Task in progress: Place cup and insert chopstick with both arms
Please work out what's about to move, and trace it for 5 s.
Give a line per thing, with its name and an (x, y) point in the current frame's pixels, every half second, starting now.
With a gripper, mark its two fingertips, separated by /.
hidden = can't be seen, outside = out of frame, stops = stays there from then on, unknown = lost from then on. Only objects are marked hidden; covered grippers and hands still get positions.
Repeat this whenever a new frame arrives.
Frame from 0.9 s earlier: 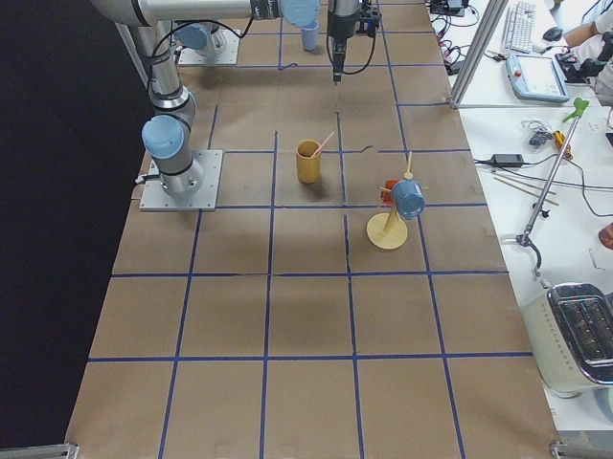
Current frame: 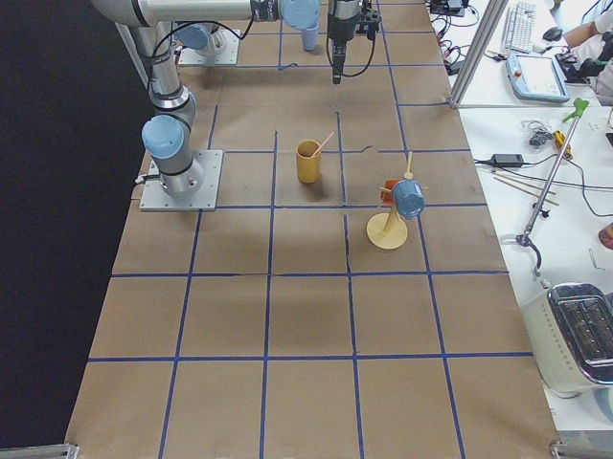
light blue cup: (309, 36) (309, 36) hidden hidden hidden hidden hidden hidden hidden (337, 94) (337, 94)
pink chopstick: (317, 152) (317, 152) (317, 152) (317, 152) (316, 153) (315, 153) (316, 152) (318, 145) (325, 121) (332, 98) (343, 83)
right gripper: (336, 85)/(336, 81) (341, 101)/(341, 97) (336, 119)/(336, 115) (330, 138)/(330, 134) (329, 143)/(329, 140) (331, 142)/(331, 139) (334, 136)/(334, 133) (338, 126)/(338, 123) (349, 103)/(349, 100) (359, 79)/(359, 76) (369, 65)/(369, 62)
left gripper: outside outside outside (310, 28)/(310, 22) (311, 30)/(311, 25) (315, 37)/(315, 33) (327, 54)/(325, 49) (337, 68)/(334, 63) (341, 72)/(336, 65) (346, 76)/(338, 68) outside

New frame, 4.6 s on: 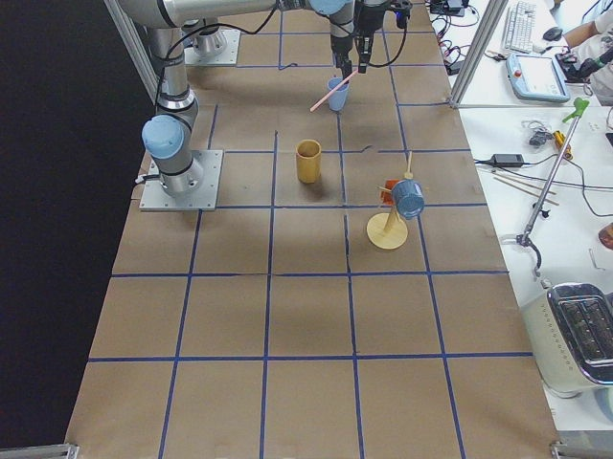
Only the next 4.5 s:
pink chopstick: (334, 91) (346, 79) (358, 68) (359, 62) (357, 63) (353, 70) (349, 78) (347, 82) stops
right gripper: (362, 73)/(362, 70) (372, 62)/(372, 59) (383, 51)/(383, 48) (383, 46)/(383, 43) (380, 47)/(380, 44) (375, 55)/(375, 52) (370, 64)/(370, 60) (362, 72)/(362, 68) (352, 80)/(352, 76) (342, 88)/(342, 84)

